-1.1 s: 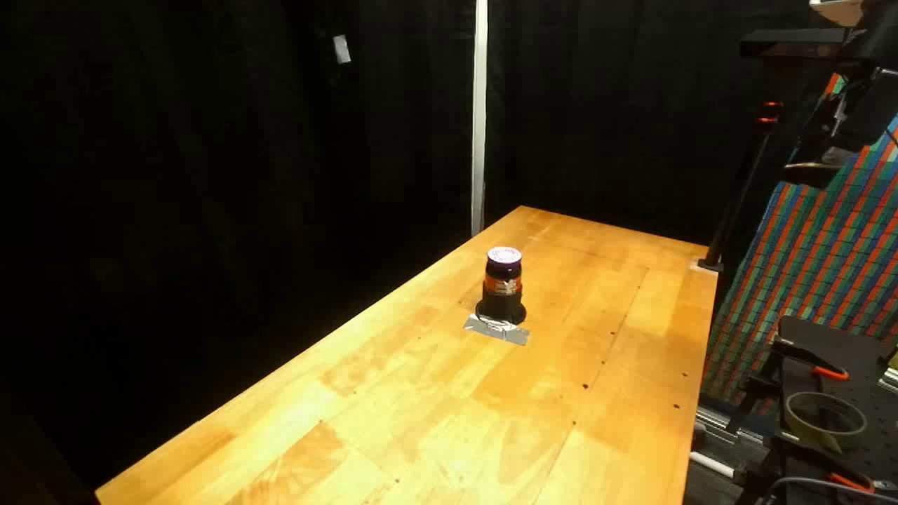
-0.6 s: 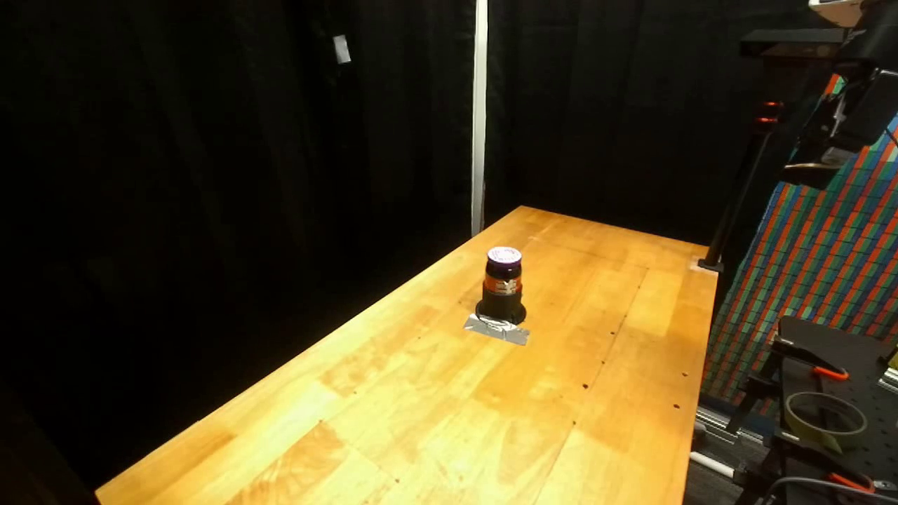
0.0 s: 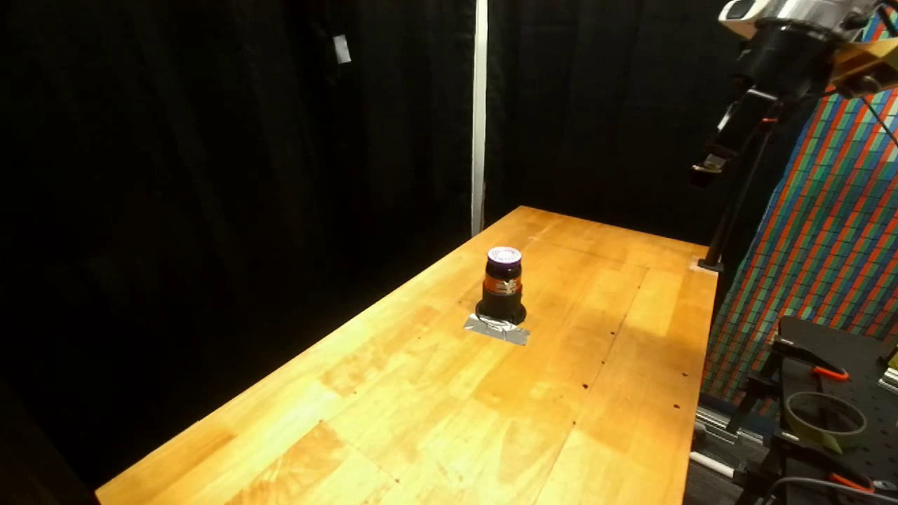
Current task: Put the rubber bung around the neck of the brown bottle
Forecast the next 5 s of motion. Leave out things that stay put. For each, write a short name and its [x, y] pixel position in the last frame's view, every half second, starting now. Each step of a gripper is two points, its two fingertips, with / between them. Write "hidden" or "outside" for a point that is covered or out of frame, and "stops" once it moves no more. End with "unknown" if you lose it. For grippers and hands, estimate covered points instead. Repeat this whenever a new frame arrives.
thin rubber band: [706, 170] [619, 190] [532, 210] [498, 234] [481, 247] [480, 254] [485, 258] [491, 259] [496, 261] [501, 264] [507, 269]
gripper: [694, 179]/[696, 186] [606, 189]/[597, 202] [540, 207]/[526, 224] [505, 232]/[489, 250] [488, 242]/[472, 260] [490, 251]/[474, 269] [500, 251]/[485, 270] [504, 255]/[489, 274] [510, 260]/[496, 281] [514, 262]/[499, 282] [528, 269]/[513, 290]

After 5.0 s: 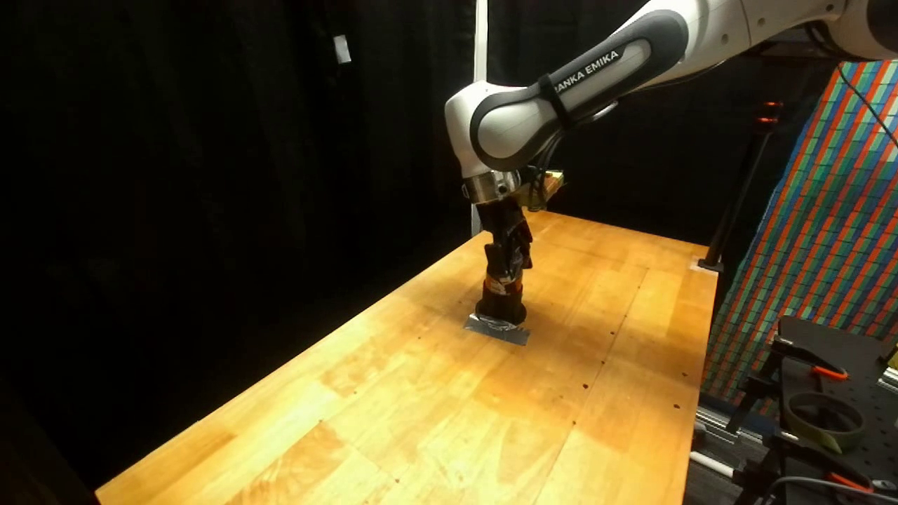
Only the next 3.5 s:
gripper: [528, 269]/[513, 290] [536, 280]/[520, 303] [543, 293]/[535, 304] [552, 292]/[547, 299] [541, 281]/[537, 287] [534, 260]/[530, 266] [529, 264]/[524, 270] [571, 287]/[558, 299]

